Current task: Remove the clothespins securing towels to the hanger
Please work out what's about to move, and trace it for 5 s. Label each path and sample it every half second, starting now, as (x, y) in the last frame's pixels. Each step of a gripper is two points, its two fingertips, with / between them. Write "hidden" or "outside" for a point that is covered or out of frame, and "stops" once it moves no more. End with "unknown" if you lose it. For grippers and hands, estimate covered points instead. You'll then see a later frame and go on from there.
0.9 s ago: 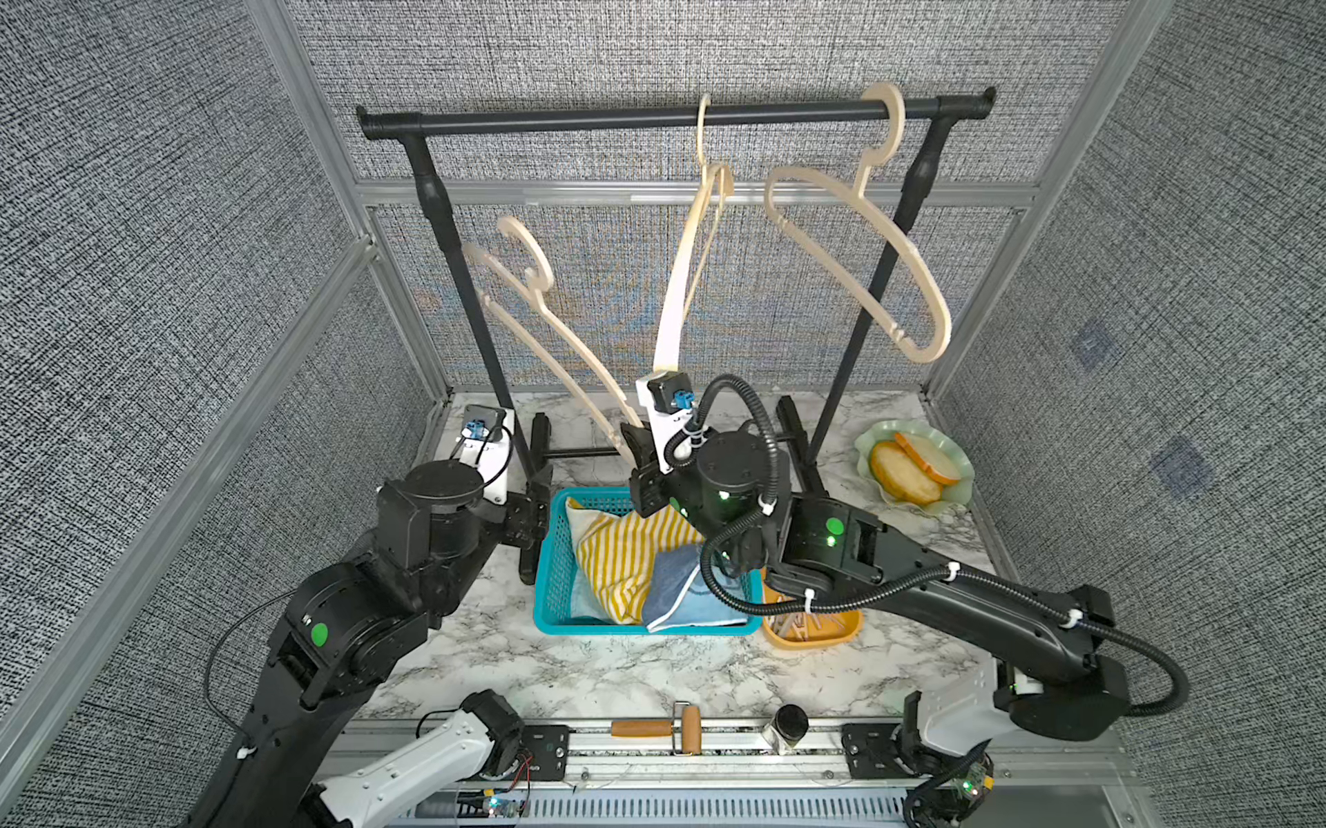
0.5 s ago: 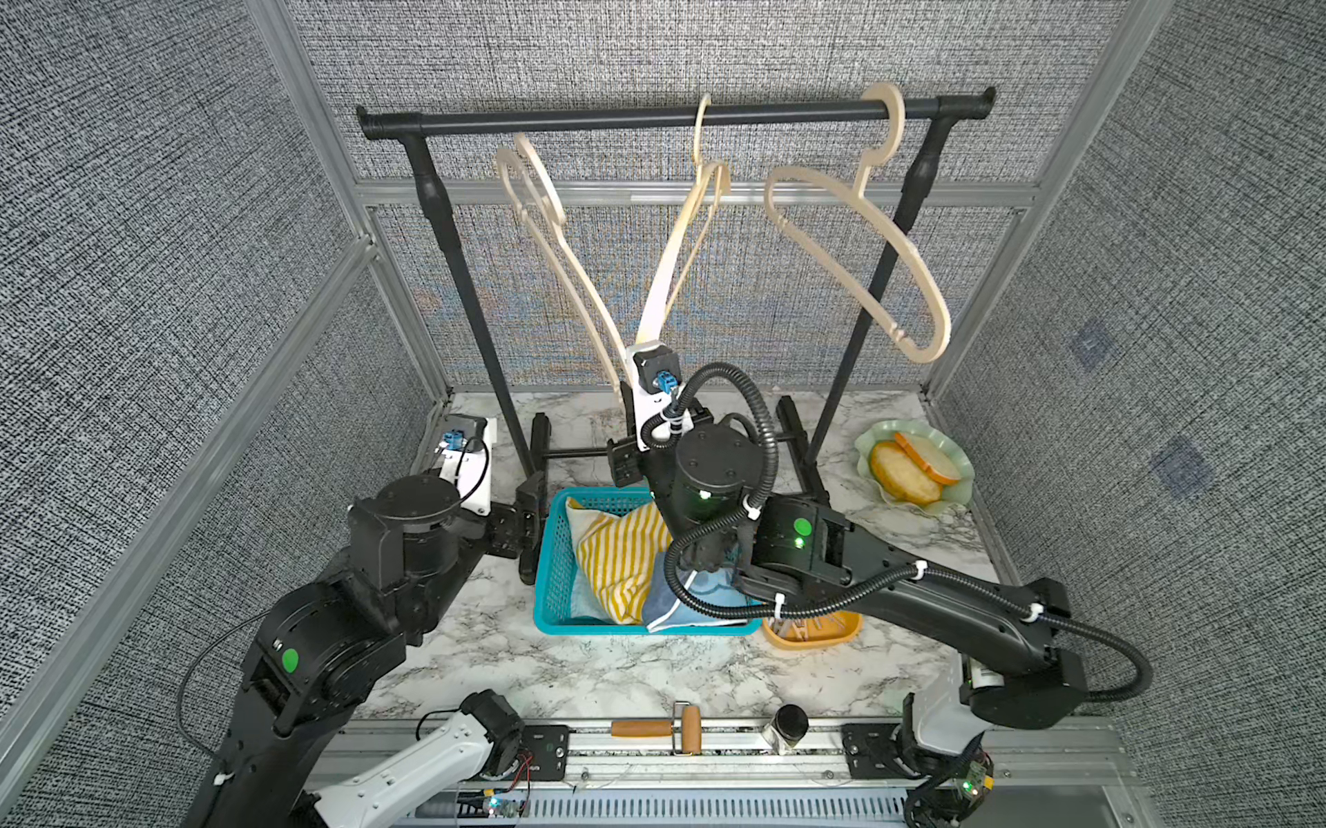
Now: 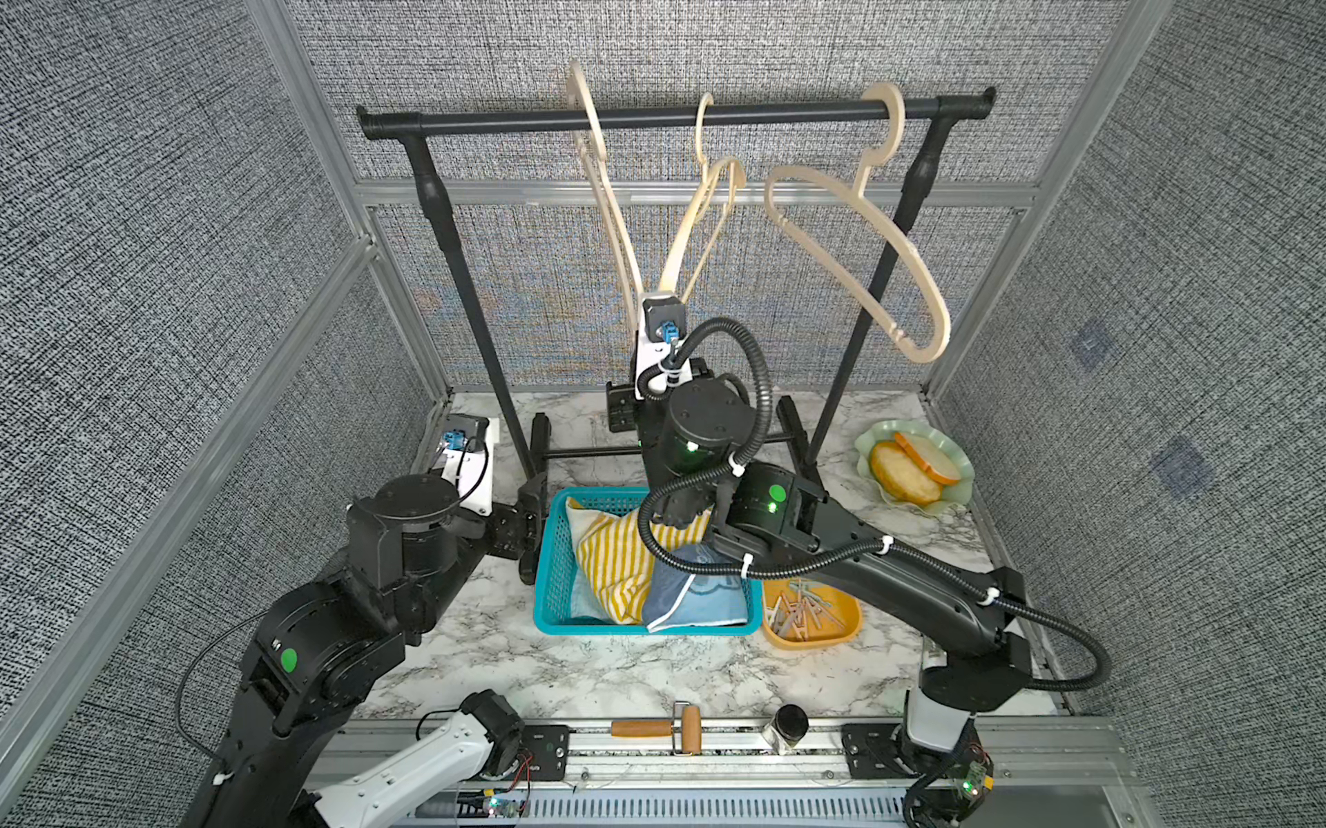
beige plastic hanger: (609, 211) (609, 221) (599, 224) (580, 225) (568, 224) (566, 224) (571, 232) (580, 253) (580, 255) (588, 267) (582, 253)
cream hanger with crossbar: (698, 221) (712, 235) (721, 236) (719, 233) (721, 238) (712, 243) (703, 241) (704, 241) (717, 242) stops
robot's left gripper: (486, 465)/(545, 476) (489, 468)/(547, 479) (490, 469)/(548, 480) (484, 475)/(543, 485) (484, 483)/(542, 493) (482, 481)/(540, 492) (478, 481)/(537, 492) (480, 473)/(540, 483) (483, 469)/(544, 479) (502, 467)/(561, 476) (534, 475)/(599, 485)
robot's right gripper: (640, 334)/(644, 333) (635, 328)/(638, 328) (629, 323)/(632, 323) (614, 323)/(617, 323) (603, 323)/(607, 323) (600, 323)/(603, 323) (592, 336)/(614, 333) (592, 365)/(625, 356) (604, 405)/(641, 390) (689, 465)/(722, 448) (829, 467)/(876, 467)

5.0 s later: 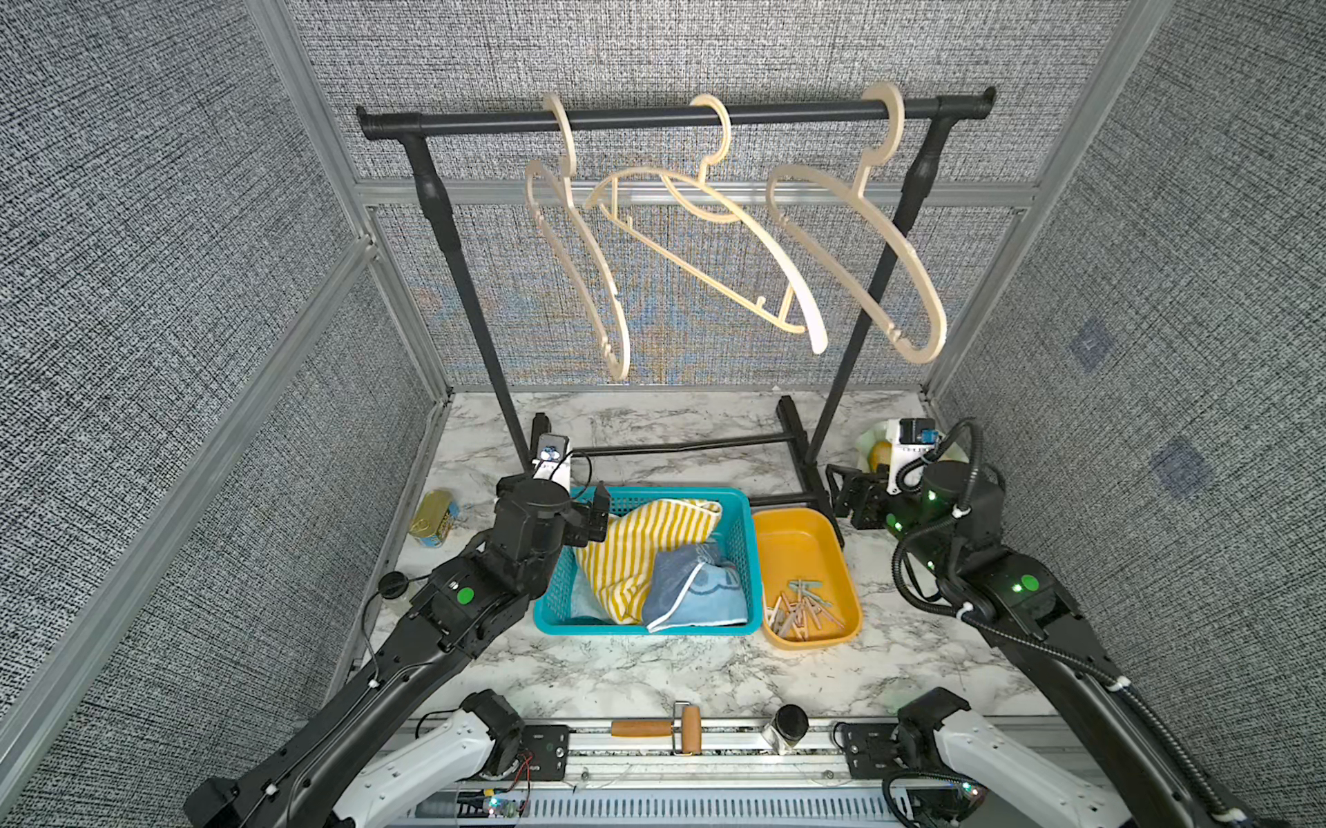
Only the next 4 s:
robot's left gripper: (534, 475)/(599, 485) (487, 494)/(546, 484) (478, 499)/(534, 489) (465, 510)/(521, 500) (476, 505)/(530, 498) stops
robot's right gripper: (829, 467)/(876, 467) (864, 497)/(914, 509) (857, 515)/(907, 521) (860, 503)/(910, 509) (852, 496)/(902, 500) stops

